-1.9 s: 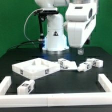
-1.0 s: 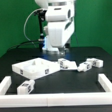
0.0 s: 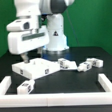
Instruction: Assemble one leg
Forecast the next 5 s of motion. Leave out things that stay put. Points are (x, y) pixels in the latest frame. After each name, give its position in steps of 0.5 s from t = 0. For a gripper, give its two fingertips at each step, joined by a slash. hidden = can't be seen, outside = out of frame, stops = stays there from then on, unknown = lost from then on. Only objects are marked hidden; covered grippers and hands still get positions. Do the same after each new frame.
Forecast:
white square tabletop: (36, 68) (36, 68) (36, 68) (36, 68) (36, 67) (52, 65) (62, 65) (71, 73) (79, 82) (83, 85) (84, 86)
gripper: (29, 62)/(39, 58) (24, 63)/(35, 59) (13, 73)/(25, 69) (21, 76)/(31, 72) (25, 74)/(26, 73) (32, 67)/(33, 67) (41, 68)/(42, 68) (45, 75)/(47, 75) (53, 84)/(54, 84) (59, 90)/(60, 90) (58, 90)/(62, 90)

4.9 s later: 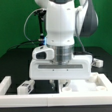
white table leg: (26, 88) (26, 88) (26, 88) (26, 88) (26, 88) (26, 88) (26, 88) (26, 88) (31, 83) (36, 78) (37, 76)
gripper: (58, 90)/(61, 90) (52, 76)/(68, 75) (63, 67)/(82, 66) (64, 62)/(82, 61) (52, 62)/(71, 62) (28, 69)/(47, 69) (25, 71)/(44, 72) (15, 83)/(33, 84) (18, 87)/(29, 88) (31, 78)/(38, 78) (38, 70)/(45, 70)

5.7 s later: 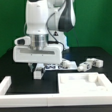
white table leg: (39, 73) (39, 73) (39, 73) (39, 73) (39, 73) (39, 73) (38, 73) (43, 63) (62, 50) (68, 50) (87, 56)
gripper: (34, 72)/(41, 73) (31, 71)/(46, 71) (32, 73)/(48, 73) (28, 66)/(43, 66) (27, 69)/(43, 69) (29, 72)/(41, 72) (32, 72)/(39, 72) (39, 57)/(46, 57) (54, 47)/(62, 47) (62, 42)/(70, 42) (83, 45)/(92, 45)

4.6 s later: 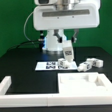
white table leg: (68, 51) (89, 57) (97, 62) (99, 66) (101, 71) (102, 75) (102, 79) stops
gripper: (63, 43)/(71, 42) (82, 46)/(91, 45) (94, 54)/(102, 54) (95, 55)/(103, 55) (95, 61)/(103, 61) (96, 64)/(104, 64) (96, 68)/(104, 68) (94, 68)/(107, 68) (93, 69)/(111, 69) (94, 73)/outside (98, 72)/(111, 73)

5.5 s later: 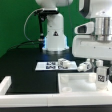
gripper: (98, 73)/(107, 74) (100, 72)/(104, 75) (94, 73)/(111, 76) (92, 74)/outside (97, 75)/outside (99, 75)/(107, 77) (103, 76)/(106, 78) (95, 75)/(111, 77) (93, 76)/outside (98, 76)/(111, 76) (98, 76)/(105, 78)

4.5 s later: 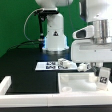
white table leg: (103, 80) (102, 81) (102, 81) (102, 81) (102, 81) (102, 81) (101, 81) (101, 81) (102, 81) stops
gripper: (98, 76)/(111, 76) (98, 76)/(105, 78) (99, 76)/(102, 78) (99, 74)/outside (93, 76)/outside (97, 76)/(107, 76) (96, 76)/(104, 77) (99, 75)/(101, 78) (94, 75)/(105, 78) (89, 77)/(108, 78) (92, 77)/(111, 76)

